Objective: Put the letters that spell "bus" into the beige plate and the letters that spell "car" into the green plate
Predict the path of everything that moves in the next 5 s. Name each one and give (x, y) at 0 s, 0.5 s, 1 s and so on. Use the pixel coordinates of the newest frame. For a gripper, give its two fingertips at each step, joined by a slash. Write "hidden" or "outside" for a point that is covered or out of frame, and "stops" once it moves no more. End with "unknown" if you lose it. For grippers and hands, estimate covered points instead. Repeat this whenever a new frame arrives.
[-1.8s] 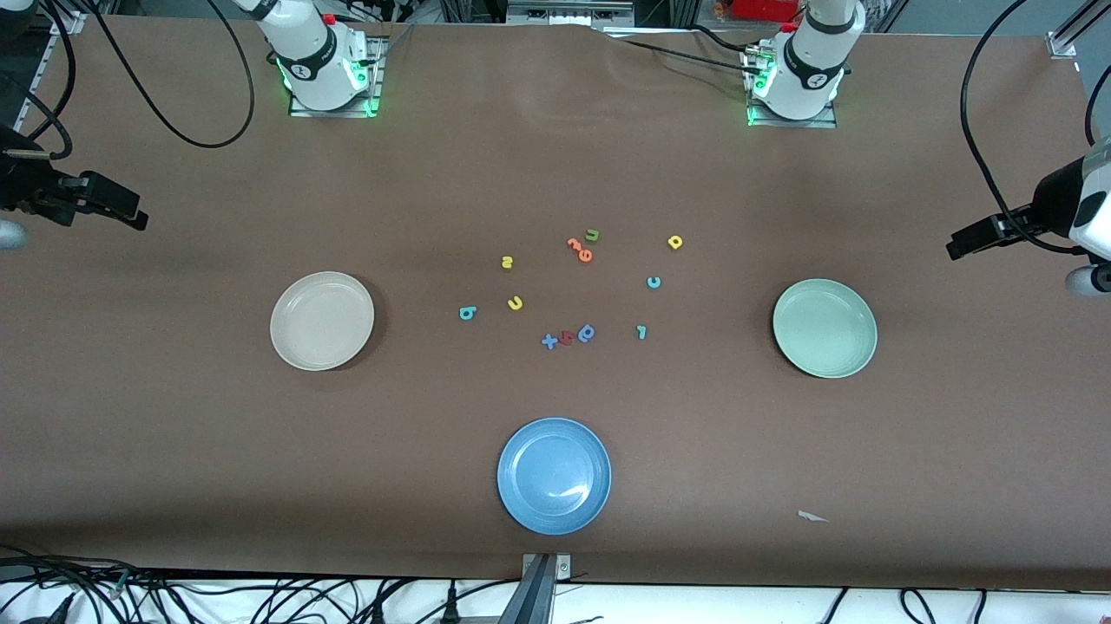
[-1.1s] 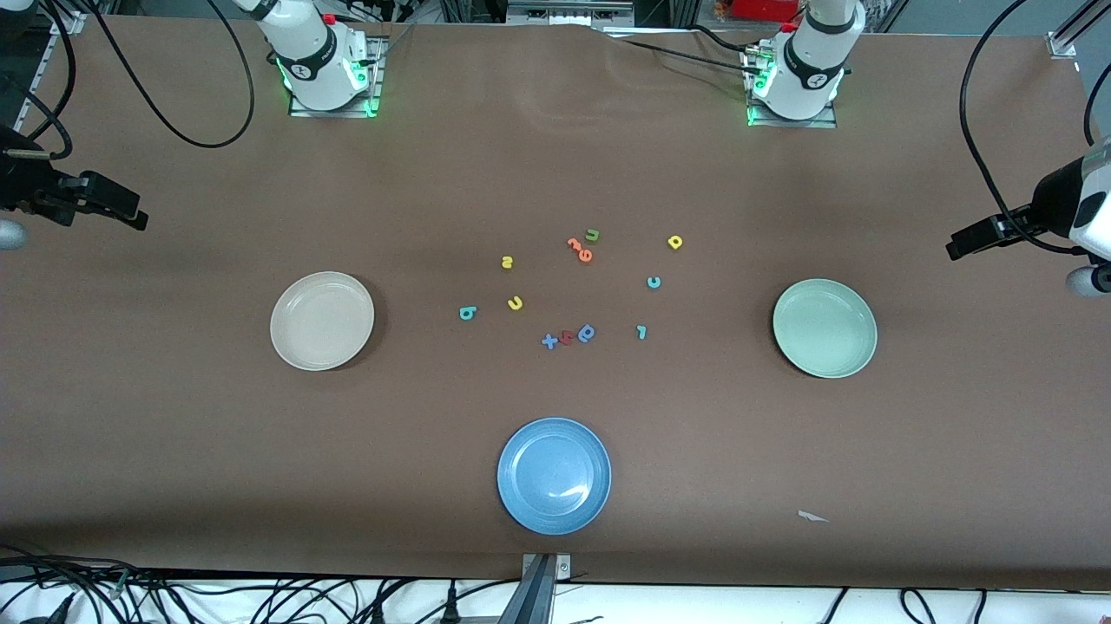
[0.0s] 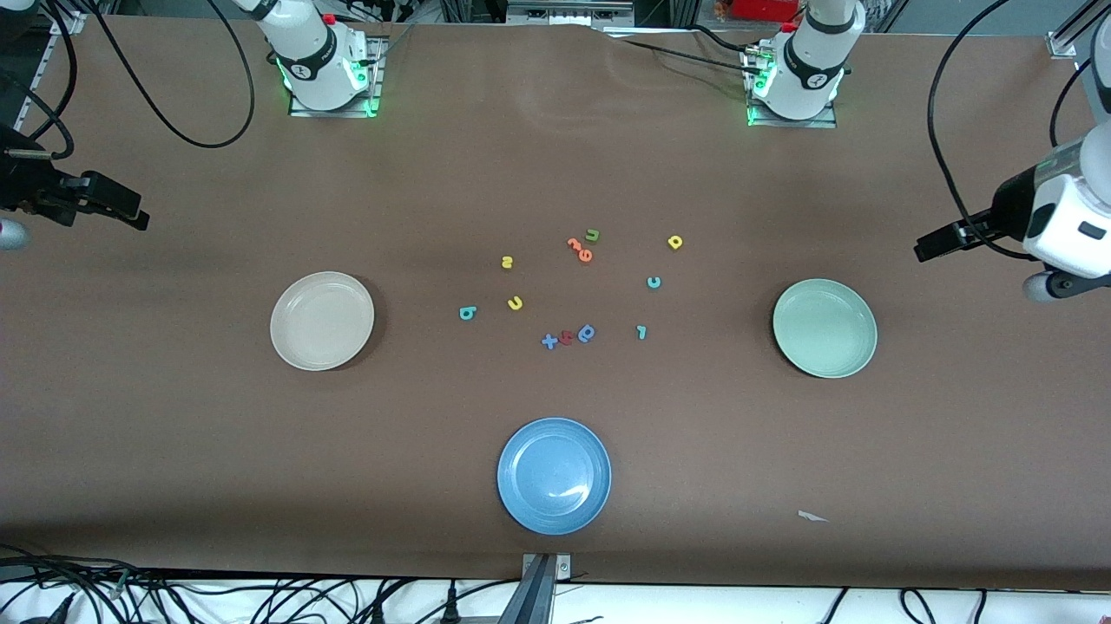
robot's left gripper: (919, 253)/(981, 233) (890, 256)/(950, 234) (792, 276)/(844, 251) (734, 276)/(776, 250) (702, 271)/(733, 240) (673, 260)/(699, 230) (666, 257)/(689, 230) (669, 256)/(687, 234) (668, 255)/(686, 233) (667, 254)/(683, 235) (669, 251)/(677, 241)
robot's right gripper: (77, 220)/(144, 224) (152, 245)/(216, 248) (245, 277)/(304, 281) (281, 301)/(335, 304) (298, 299)/(352, 300) (304, 298)/(357, 300) (335, 301)/(386, 305) (406, 289)/(448, 306) (436, 294)/(462, 315) (451, 296)/(472, 316) (454, 302)/(472, 320)

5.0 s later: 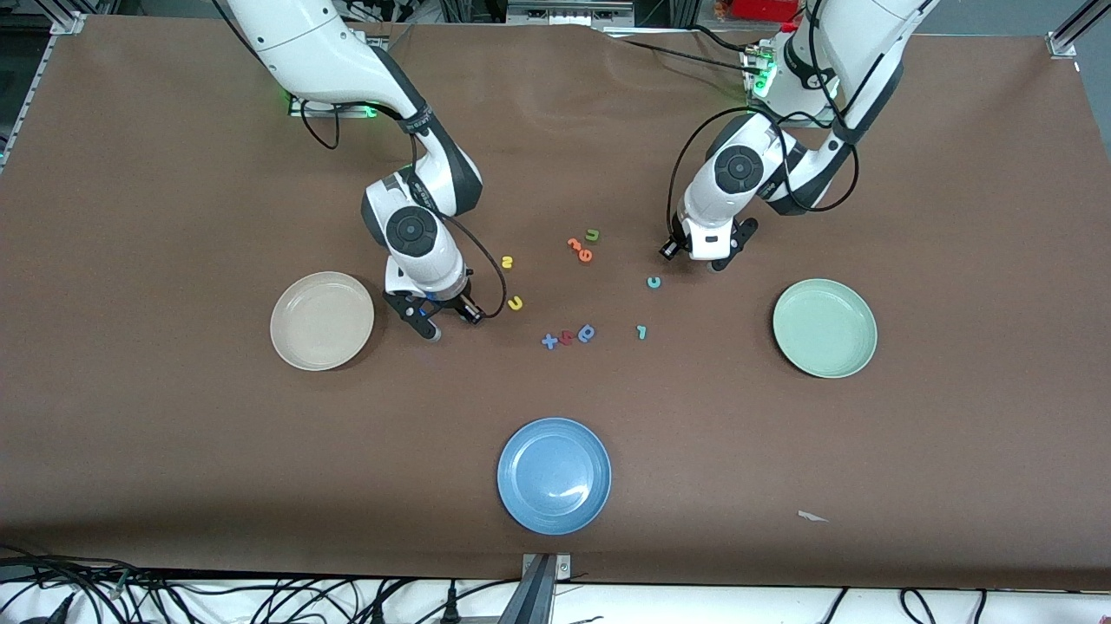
robot's left gripper: (669, 251)/(677, 241) (674, 257)/(682, 248) (728, 275)/(736, 264) (821, 294)/(831, 285) (816, 311)/(826, 303) (797, 325)/(822, 302) (716, 316)/(745, 282) (662, 276)/(697, 252) (641, 272)/(677, 256) (652, 283)/(689, 272) (644, 279)/(679, 270)
robot's right gripper: (454, 302)/(472, 320) (458, 307)/(468, 316) (415, 309)/(427, 317) (331, 316)/(345, 321) (326, 309)/(362, 323) (417, 283)/(457, 304) (481, 289)/(511, 305) (503, 295)/(528, 310) (509, 302)/(520, 308) (457, 306)/(469, 312) (350, 310)/(364, 314)

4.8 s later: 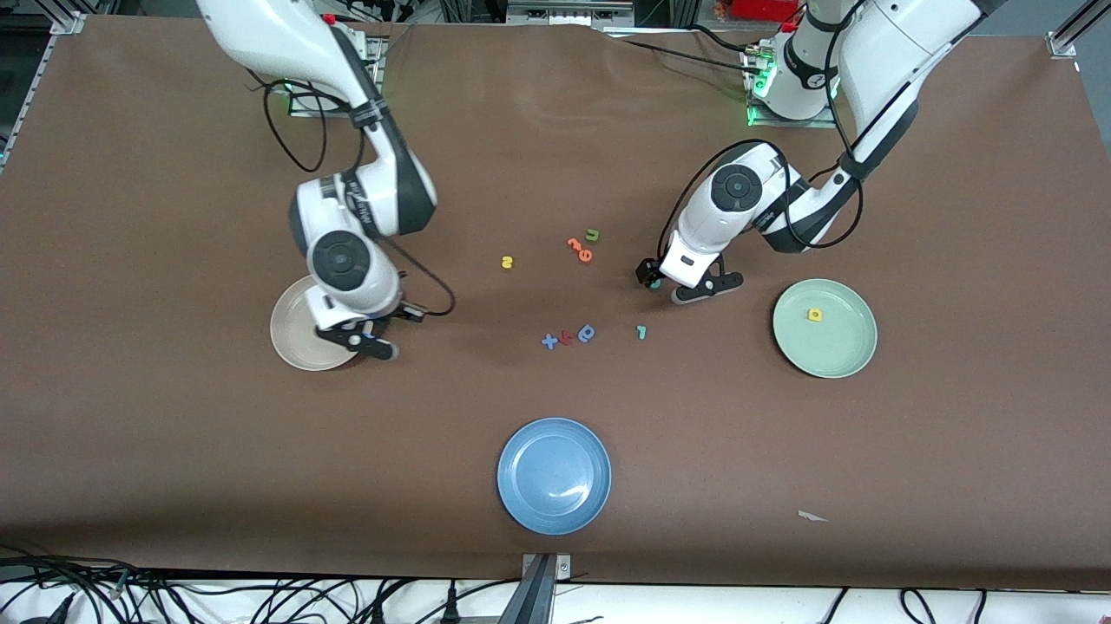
yellow letter s: (507, 262) (507, 262) (507, 262) (507, 262) (507, 262) (504, 264) (500, 267) (453, 275) (398, 284) (344, 293) (344, 293)
teal letter c: (653, 281) (653, 281) (653, 281) (653, 281) (653, 281) hidden hidden hidden hidden hidden (821, 341)
robot's left gripper: (647, 282)/(684, 273) (640, 280)/(672, 272) (639, 281)/(667, 275) (646, 280)/(660, 277) (649, 282)/(661, 279) (697, 285)/(709, 281) (801, 297)/(814, 292) (826, 312)/(839, 308) (820, 337)/(833, 332) (805, 344)/(838, 327) (728, 340)/(763, 311)
robot's right gripper: (384, 309)/(398, 314) (331, 310)/(348, 314) (358, 280)/(400, 294) (461, 254)/(493, 269) (496, 252)/(518, 261) (498, 255)/(513, 261) (500, 259)/(508, 262) (464, 269)/(471, 272) (354, 284)/(362, 285) (301, 278)/(330, 282) (273, 278)/(330, 282)

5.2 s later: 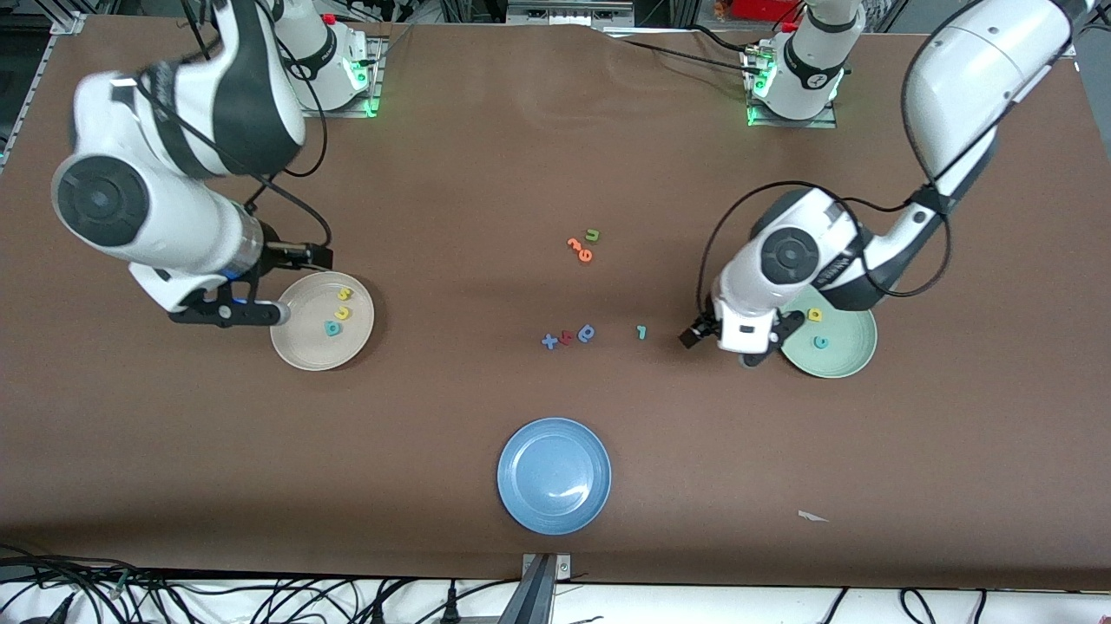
robot's left gripper: (690, 337)/(725, 307) (648, 338)/(684, 312) (640, 340)/(672, 317) (636, 341)/(660, 323) (631, 337)/(652, 321) (633, 336)/(646, 325) (637, 334)/(643, 329) (650, 343)/(656, 337) (750, 327)/(757, 321) (831, 328)/(839, 323) (824, 335)/(844, 321)
robot's right gripper: (257, 261)/(319, 263) (195, 251)/(259, 252) (136, 208)/(204, 212) (117, 202)/(185, 199) (120, 210)/(189, 208) stops

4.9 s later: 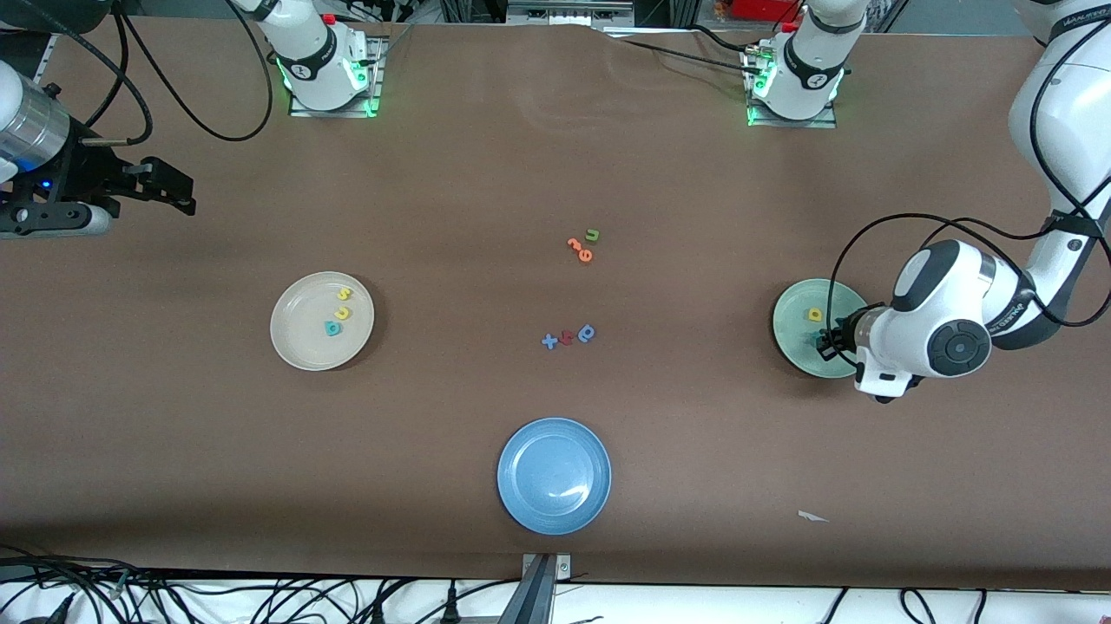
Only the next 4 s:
robot's left gripper: (825, 332)/(838, 323) (837, 350)/(875, 321) (899, 347)/(946, 320) (956, 318)/(1014, 298) (1001, 293)/(1059, 271) (1007, 291)/(1069, 273) (987, 297)/(1048, 281) stops
robot's right gripper: (121, 212)/(190, 209) (121, 212)/(190, 209) (121, 212)/(190, 210) (121, 212)/(189, 210) (122, 212)/(191, 210) (122, 216)/(191, 214) (118, 228)/(187, 226) (97, 226)/(164, 226) (97, 225)/(164, 226)

